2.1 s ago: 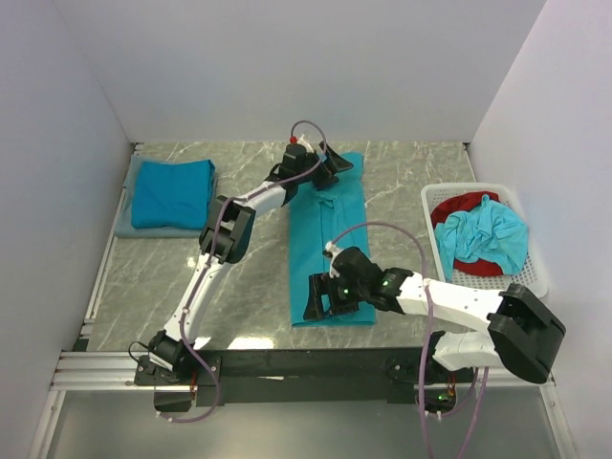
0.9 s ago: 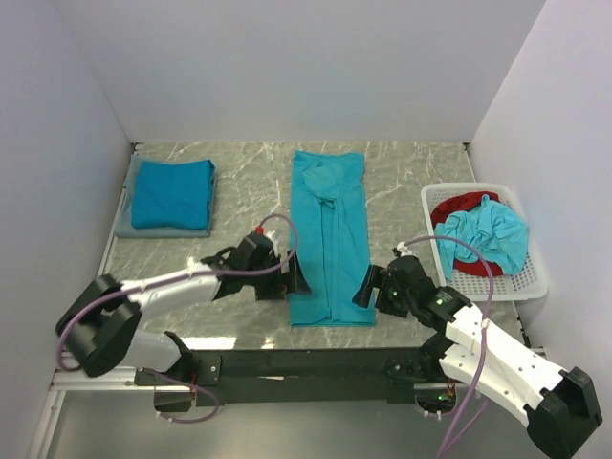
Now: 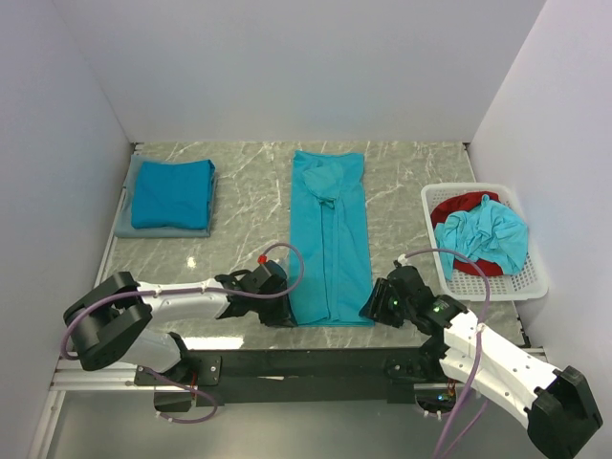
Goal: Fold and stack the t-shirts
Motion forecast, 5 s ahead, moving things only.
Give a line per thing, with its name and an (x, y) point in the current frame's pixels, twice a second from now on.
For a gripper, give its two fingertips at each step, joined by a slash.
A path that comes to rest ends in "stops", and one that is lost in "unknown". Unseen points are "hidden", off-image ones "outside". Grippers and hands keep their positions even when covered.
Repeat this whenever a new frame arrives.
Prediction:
teal t-shirt: (330, 240) (330, 241) (329, 242) (329, 234) (328, 224) (328, 220) stops
robot's left gripper: (292, 324)/(296, 323) (292, 324)/(292, 324) (298, 333)/(298, 333) (302, 273)/(302, 273) (302, 238)/(302, 238) (299, 220)/(299, 220) (296, 218)/(303, 215) (287, 203)/(312, 198) (274, 253)/(300, 245) (280, 269)/(302, 261) (291, 268)/(293, 268)
robot's right gripper: (360, 313)/(372, 317) (364, 318)/(364, 318) (360, 323)/(360, 323) (358, 279)/(358, 279) (361, 241)/(361, 241) (360, 223)/(360, 223) (356, 216)/(356, 216) (348, 204)/(369, 212) (358, 247)/(380, 255) (364, 261)/(377, 266) (365, 266)/(367, 267)

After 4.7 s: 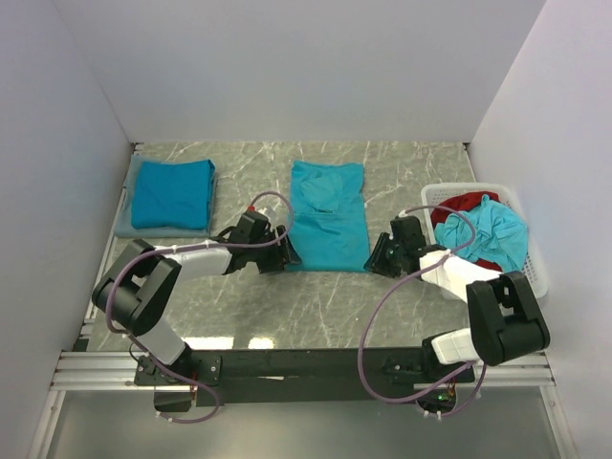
teal t-shirt: (328, 217) (328, 220) (322, 246) (317, 253) (317, 239) (318, 235) (316, 232) (315, 228) stops
robot's left gripper: (283, 268)/(301, 261) (293, 269)/(293, 269) (282, 305)/(282, 305) (277, 291)/(277, 291) (272, 239)/(272, 239) (274, 217)/(274, 217) (275, 208)/(275, 208) (270, 205)/(280, 200) (263, 200)/(287, 189) (285, 209)/(307, 199) (281, 210)/(303, 199)
robot's right gripper: (365, 266)/(373, 269) (364, 270)/(364, 270) (365, 301)/(365, 301) (366, 279)/(366, 279) (367, 242)/(367, 242) (367, 220)/(367, 220) (361, 207)/(361, 207) (353, 201)/(354, 202) (345, 194)/(364, 205) (332, 210)/(350, 220) (337, 212)/(357, 221)

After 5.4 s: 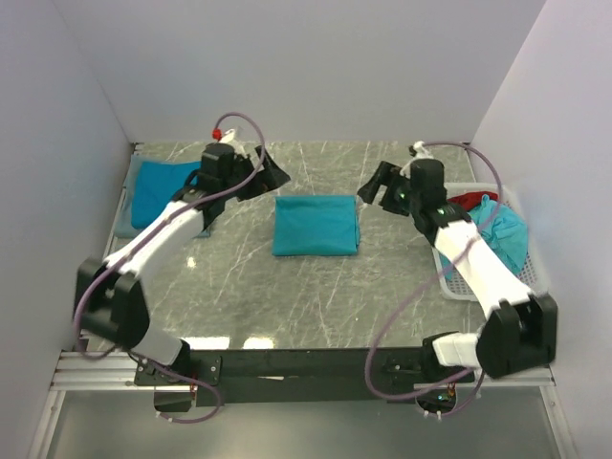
teal t-shirt: (317, 226) (317, 226) (317, 226) (322, 226) (319, 225) (281, 220) (241, 210) (208, 196) (201, 185) (200, 177) (197, 174)
robot's left gripper: (263, 188)/(288, 178) (260, 221)/(286, 211) (273, 227)/(298, 218) (290, 226)/(296, 224) (290, 222)/(290, 222) (253, 207)/(253, 207) (214, 184)/(214, 184) (187, 167)/(187, 167) (185, 154)/(185, 154) (183, 149)/(183, 149) (177, 146)/(177, 146)
robot's right gripper: (360, 192)/(383, 200) (380, 216)/(406, 225) (386, 221)/(413, 230) (387, 224)/(415, 233) stops

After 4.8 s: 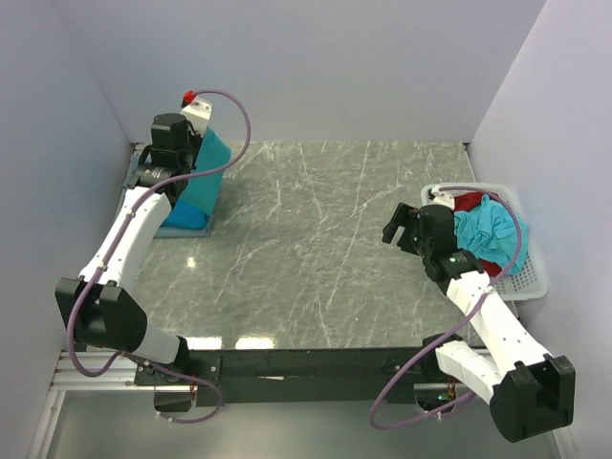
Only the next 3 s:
teal t-shirt: (199, 173) (192, 180) (186, 185) (181, 188) (177, 190) stops
robot's left gripper: (181, 146)/(181, 146) (170, 153)/(170, 153) (157, 161)/(157, 161) (151, 170)/(151, 170) (124, 173)/(157, 169) (152, 139)/(187, 128) (200, 213)/(229, 203)

